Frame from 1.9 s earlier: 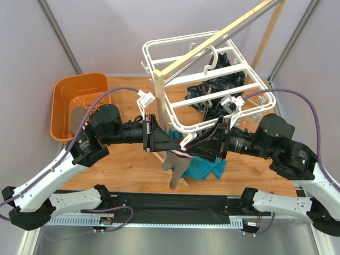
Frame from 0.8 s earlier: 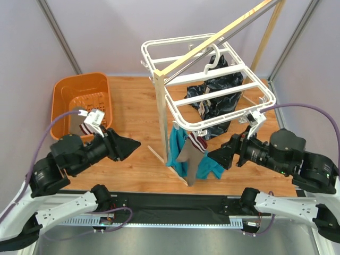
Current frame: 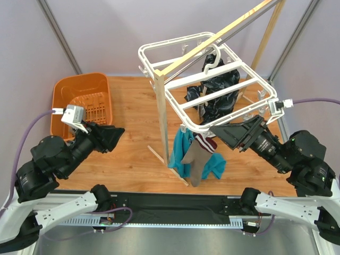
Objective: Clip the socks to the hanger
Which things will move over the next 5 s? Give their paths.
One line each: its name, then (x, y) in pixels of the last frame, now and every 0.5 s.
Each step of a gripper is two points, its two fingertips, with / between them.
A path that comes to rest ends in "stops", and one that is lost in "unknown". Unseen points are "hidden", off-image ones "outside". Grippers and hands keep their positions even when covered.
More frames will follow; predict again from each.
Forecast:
brown sock with striped maroon cuff: (199, 156) (223, 149) (244, 143) (231, 148) (214, 152) (207, 151) (210, 150) (216, 148) (213, 148) (231, 143) (262, 128)
teal cloth: (193, 158) (200, 157) (207, 157) (206, 160) (201, 161) (199, 161) (198, 161) (197, 160) (197, 159) (212, 155) (237, 151)
black patterned shorts: (215, 95) (211, 97) (207, 98) (207, 94) (210, 91) (211, 90) (211, 90) (210, 91) (211, 91) (210, 93) (204, 99)
robot's left gripper: (116, 126)/(125, 128) (129, 134)/(136, 138) (134, 139)/(139, 144) (132, 148)/(135, 152) (153, 148)/(154, 152) (163, 142)/(164, 145) (150, 140)/(153, 144) (152, 141)/(155, 144) (154, 144)/(158, 148) (147, 146)/(150, 150) (150, 150)/(153, 153)
robot's right gripper: (210, 126)/(214, 125) (243, 107)/(246, 109) (264, 90)/(271, 93) (275, 76)/(285, 82) (270, 92)/(290, 97) (225, 151)/(229, 141) (220, 165)/(223, 155) (207, 187)/(214, 180) (188, 175)/(204, 169) (222, 158)/(223, 158) (255, 144)/(255, 145)

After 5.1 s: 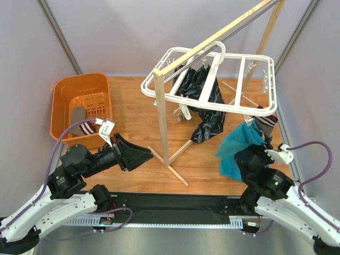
white plastic clip hanger: (212, 81) (215, 74) (219, 77) (221, 76) (220, 78) (219, 77) (218, 78) (218, 78) (218, 78) (222, 76) (220, 75)
brown sock with striped maroon cuff: (266, 125) (268, 111) (269, 90) (256, 82) (263, 82) (267, 90) (268, 95) stops
teal cloth: (241, 150) (244, 148) (251, 135) (252, 131) (252, 132) (251, 135) (248, 141) (247, 146) (246, 147) (247, 146) (248, 144)
black patterned shorts: (202, 100) (195, 91) (189, 104) (182, 111) (180, 112) (179, 108) (179, 105) stops
robot's left gripper: (151, 150)/(154, 154) (150, 153)/(152, 156) (154, 154)/(156, 158) (155, 155)/(157, 159) (158, 155)/(159, 159) (166, 155)/(165, 158) (175, 154)/(174, 158) (179, 150)/(179, 154) (195, 146)/(196, 151) (210, 143)/(213, 150) (213, 129)/(217, 133)
robot's right gripper: (258, 141)/(258, 141) (263, 130)/(264, 131) (267, 118)/(270, 122) (258, 117)/(272, 131) (264, 114)/(281, 128) (237, 122)/(246, 123) (226, 120)/(232, 113) (216, 117)/(223, 111) (216, 114)/(221, 110) (217, 117)/(218, 116) (217, 117)/(218, 116)

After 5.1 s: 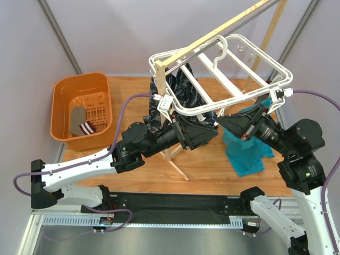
white plastic clip hanger: (219, 75) (223, 75) (226, 74) (224, 71) (219, 69) (218, 69) stops
black patterned shorts: (180, 104) (180, 104) (181, 104) (181, 102) (179, 98) stops
robot's left gripper: (213, 127)/(217, 130) (216, 121)/(218, 122) (217, 119)/(218, 119) (217, 118)/(218, 118) (217, 118)/(218, 119) (215, 118)/(217, 119) stops
robot's right gripper: (217, 117)/(218, 116) (218, 114)/(219, 114) (218, 114)/(219, 114) (218, 120)/(221, 118) (230, 118)/(237, 121) (218, 112)/(226, 117) (212, 109)/(224, 111) (213, 107)/(224, 109) (214, 105)/(224, 107) (215, 104)/(223, 105) (221, 104)/(222, 104)

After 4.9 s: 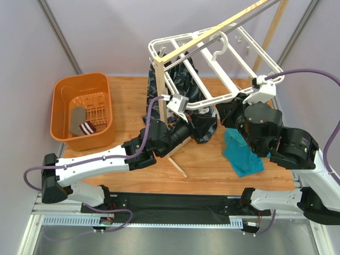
brown sock with striped maroon cuff: hidden (266, 85) (264, 83) (264, 84) (267, 84) (267, 89) (266, 87) (266, 88) (267, 91) (267, 93) (267, 94)
brown sock with striped maroon cuff: (81, 123) (81, 123) (81, 123) (81, 123) (81, 123) (81, 123) (81, 123) (83, 122) (89, 111) (94, 103) (97, 103)
teal cloth: (246, 145) (246, 142) (246, 137) (246, 139) (246, 138) (245, 144) stops
robot's left gripper: (213, 117)/(215, 118) (205, 133)/(206, 134) (132, 142)/(135, 143) (95, 120)/(103, 117) (76, 122)/(87, 113) (78, 121)/(88, 113) (78, 123)/(86, 118) (83, 117)/(83, 117) (85, 99)/(85, 99) (86, 93)/(94, 83) (86, 102)/(90, 99)
robot's right gripper: (221, 104)/(222, 104) (223, 105)/(224, 105) (229, 108)/(230, 108) (222, 112)/(223, 112) (224, 117)/(225, 118) (215, 116)/(216, 116) (217, 117)/(218, 117) (216, 116)/(217, 116) (214, 116)/(215, 116) (211, 116)/(211, 116) (210, 115)/(211, 115)

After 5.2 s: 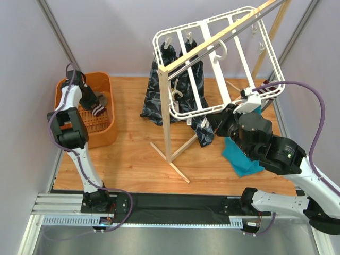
white plastic clip hanger: (218, 64) (218, 64) (218, 64) (218, 63) (218, 63) (218, 65) (218, 68) (223, 72) (213, 70) (205, 67) (205, 68)
brown sock with striped maroon cuff: (267, 94) (267, 94) (267, 94) (267, 94) (267, 95) (266, 97) (264, 100) (268, 103) (258, 103) (251, 104) (250, 104)
brown sock with striped maroon cuff: (98, 104) (99, 106) (97, 107) (96, 107) (98, 104) (101, 103) (108, 117) (120, 162) (128, 147) (144, 145) (161, 152)
teal cloth: (245, 145) (245, 145) (245, 145) (245, 145) (245, 145) (245, 146) (244, 147) (244, 149) (241, 150) (239, 150) (238, 150)
black patterned shorts: (177, 92) (177, 92) (177, 92) (177, 92) (177, 92) (177, 93) (178, 94) (183, 97) (177, 93) (171, 90) (172, 91)
wooden rack with metal rail: (215, 80) (215, 80) (215, 80) (215, 80) (215, 80) (215, 80) (215, 80) (214, 80) (207, 80) (202, 79) (202, 79)
robot's left gripper: (93, 109)/(99, 105) (97, 114)/(104, 111) (95, 116)/(103, 113) (100, 111)/(100, 111) (98, 100)/(98, 100) (100, 97)/(100, 97) (106, 104)/(106, 104) (113, 141)/(113, 141) (123, 131)/(123, 131) (138, 131)/(138, 131) (160, 139)/(160, 139)
robot's right gripper: (210, 115)/(210, 115) (210, 115)/(211, 115) (210, 115)/(211, 115) (210, 115)/(211, 115) (210, 114)/(210, 114) (209, 115)/(210, 115) (204, 117)/(204, 117) (205, 121)/(206, 120) (192, 120)/(192, 120) (188, 118)/(188, 118) (187, 118)/(187, 118)

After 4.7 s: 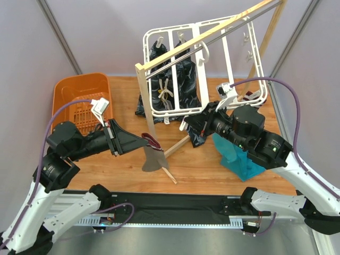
white plastic clip hanger: (204, 67) (206, 69) (209, 70) (211, 69) (214, 69) (212, 69) (205, 67) (206, 67) (207, 70) stops
brown sock with striped maroon cuff: (154, 155) (168, 149) (172, 147) (175, 144) (174, 141) (151, 145) (172, 144) (165, 143) (172, 141) stops
black patterned shorts: (171, 90) (173, 91) (177, 93) (178, 94) (181, 95) (179, 94) (174, 91) (175, 92) (176, 93) stops
robot's left gripper: (148, 140)/(148, 140) (169, 139)/(169, 139) (172, 136)/(172, 136) (174, 133)/(174, 133) (176, 130)/(176, 130) (151, 134)/(151, 134) (168, 132)/(168, 132) (170, 133)/(170, 133) (174, 132)/(174, 132) (174, 129)/(174, 129) (175, 127)/(175, 127)

